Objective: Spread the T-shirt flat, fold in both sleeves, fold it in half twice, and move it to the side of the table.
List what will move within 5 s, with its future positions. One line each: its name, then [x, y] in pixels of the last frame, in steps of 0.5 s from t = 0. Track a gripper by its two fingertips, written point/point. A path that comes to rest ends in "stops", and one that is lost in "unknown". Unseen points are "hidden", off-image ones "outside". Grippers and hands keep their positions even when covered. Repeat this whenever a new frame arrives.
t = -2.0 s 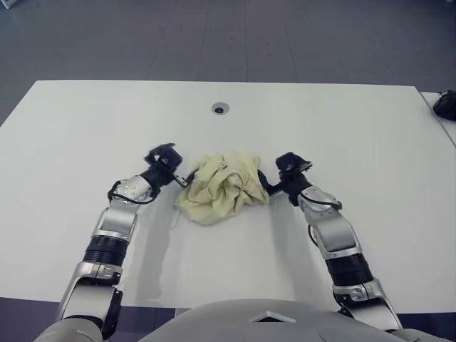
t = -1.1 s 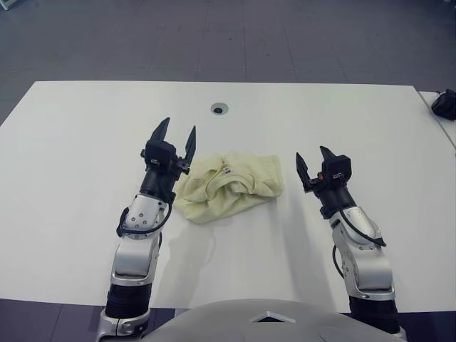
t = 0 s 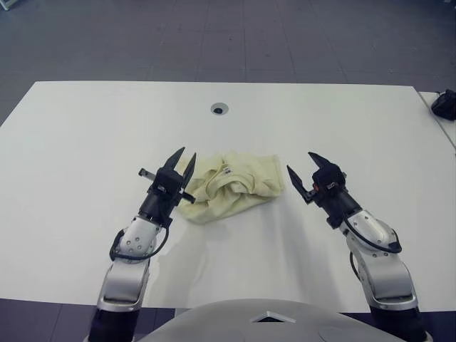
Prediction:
pale yellow T-shirt: [227, 185] [227, 185] [228, 182] [229, 182] [229, 181] [229, 180] [229, 180] [229, 180] [230, 180] [241, 125] [253, 69]
left gripper: [185, 147]/[195, 152] [197, 167]/[214, 194] [198, 170]/[212, 204] [201, 174]/[213, 201] [204, 178]/[213, 199] [207, 177]/[210, 185] [204, 184]/[209, 196] [204, 177]/[209, 192] [204, 176]/[205, 181] [210, 96]/[212, 100] [217, 16]/[219, 19]
right gripper: [308, 152]/[287, 165] [274, 172]/[251, 202] [266, 167]/[254, 190] [264, 169]/[258, 183] [262, 171]/[262, 177] [261, 170]/[261, 175] [262, 170]/[262, 175] [262, 170]/[262, 175] [269, 162]/[269, 167] outside outside

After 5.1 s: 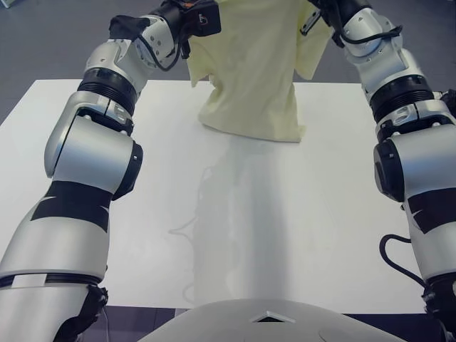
pale yellow T-shirt: [255, 58] [254, 111] [252, 164] [251, 217] [250, 208] [249, 199] [249, 197] [249, 196] [250, 193] [252, 181] [253, 181]
left gripper: [218, 0]/[220, 3] [213, 68]/[213, 77] [208, 135]/[206, 152] [202, 203]/[199, 226] [203, 157]/[205, 186] [204, 112]/[210, 146] [186, 101]/[199, 138] [168, 90]/[189, 129] [183, 152]/[195, 190] [177, 148]/[182, 182] [149, 170]/[172, 196]
right gripper: outside outside outside [328, 211]/[328, 233] [346, 189]/[335, 217] [363, 167]/[341, 200] [347, 147]/[320, 178] [331, 128]/[298, 157] [322, 120]/[294, 145] [321, 113]/[294, 138] [361, 151]/[327, 162]

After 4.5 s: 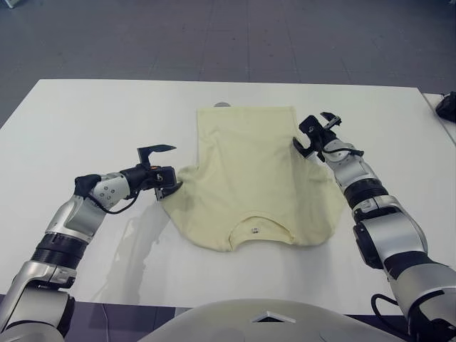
left gripper: [177, 148]/[182, 182] [149, 170]/[172, 196] [129, 190]/[165, 206] [145, 196]/[169, 203] [162, 194]/[173, 198] [176, 186]/[183, 190] [190, 178]/[193, 181] [222, 182]/[224, 185] [197, 155]/[209, 172] [191, 135]/[208, 164] [204, 130]/[217, 162]
right gripper: [321, 113]/[294, 138] [361, 151]/[327, 162] [387, 185]/[351, 185] [359, 197]/[344, 196] [343, 191]/[342, 196] [324, 183]/[323, 187] [305, 175]/[303, 178] [275, 187]/[272, 190] [307, 160]/[289, 167] [321, 189]/[294, 209] [331, 181]/[299, 203]

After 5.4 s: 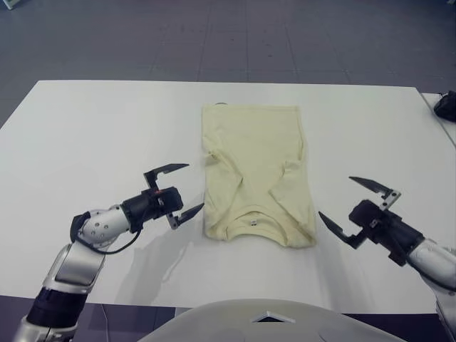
pale yellow T-shirt: [256, 175] [256, 175] [256, 179] [255, 179] [255, 179] [255, 179] [255, 178] [255, 177] [255, 176] [251, 182] [250, 208]
left gripper: [190, 165]/[204, 203] [196, 201]/[197, 240] [209, 213]/[207, 233] [214, 206]/[211, 231] [220, 198]/[216, 228] [223, 191]/[217, 226] [223, 190]/[218, 224] [224, 201]/[220, 227] [225, 219]/[222, 232] [214, 235]/[212, 241] [200, 263]/[195, 269]
right gripper: [348, 177]/[318, 212] [326, 209]/[309, 244] [333, 218]/[309, 249] [324, 216]/[307, 250] [316, 213]/[306, 250] [311, 210]/[303, 246] [307, 221]/[303, 243] [306, 225]/[305, 238] [308, 226]/[308, 233] [308, 229]/[307, 236] [326, 255]/[324, 266]

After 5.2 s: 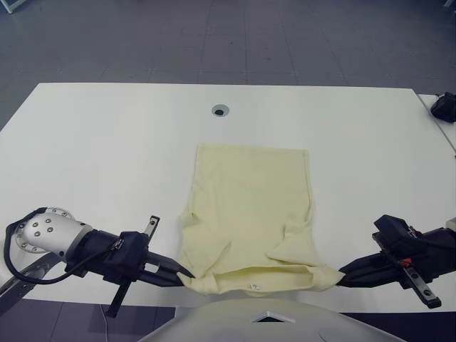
pale yellow T-shirt: [252, 224] [248, 219] [248, 210] [248, 205] [249, 203] [250, 199] [243, 194] [236, 189] [237, 188] stops
left gripper: [195, 277]/[190, 284] [199, 218]/[199, 225] [199, 180]/[201, 186] [202, 174]/[204, 180] [202, 162]/[205, 170] [197, 146]/[203, 158] [196, 165]/[198, 177] [195, 185]/[194, 196] [198, 167]/[195, 184] [202, 149]/[197, 172] [205, 132]/[198, 160]
right gripper: [338, 270]/[336, 284] [317, 207]/[314, 217] [311, 167]/[307, 176] [301, 159]/[297, 166] [296, 145]/[290, 151] [300, 126]/[292, 132] [298, 129]/[290, 135] [296, 132]/[289, 138] [292, 142]/[285, 157] [288, 151]/[280, 177] [284, 161]/[276, 197]

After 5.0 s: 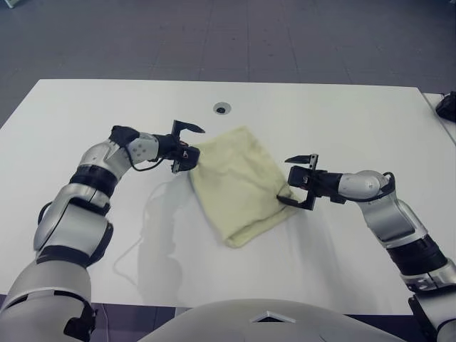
pale yellow T-shirt: [241, 187] [237, 188] [234, 188] [235, 189] [235, 189] [236, 190] [238, 196] [243, 212] [248, 227] [244, 220] [244, 217]
left gripper: [205, 132]/[198, 160] [218, 121]/[212, 148] [186, 127]/[198, 167] [180, 180]/[185, 219] [193, 201]/[190, 236] [204, 211]/[199, 232] [201, 224]/[198, 234] [192, 232]/[192, 243] [183, 240]/[187, 252] [191, 200]/[194, 208] [194, 192]/[197, 200]
right gripper: [284, 161]/[276, 197] [293, 150]/[274, 187] [296, 195]/[285, 238] [286, 197]/[281, 239] [277, 196]/[277, 232] [269, 209]/[275, 230] [273, 217]/[278, 227] [285, 214]/[286, 224] [297, 211]/[294, 221] [281, 180]/[276, 188] [278, 177]/[273, 185]

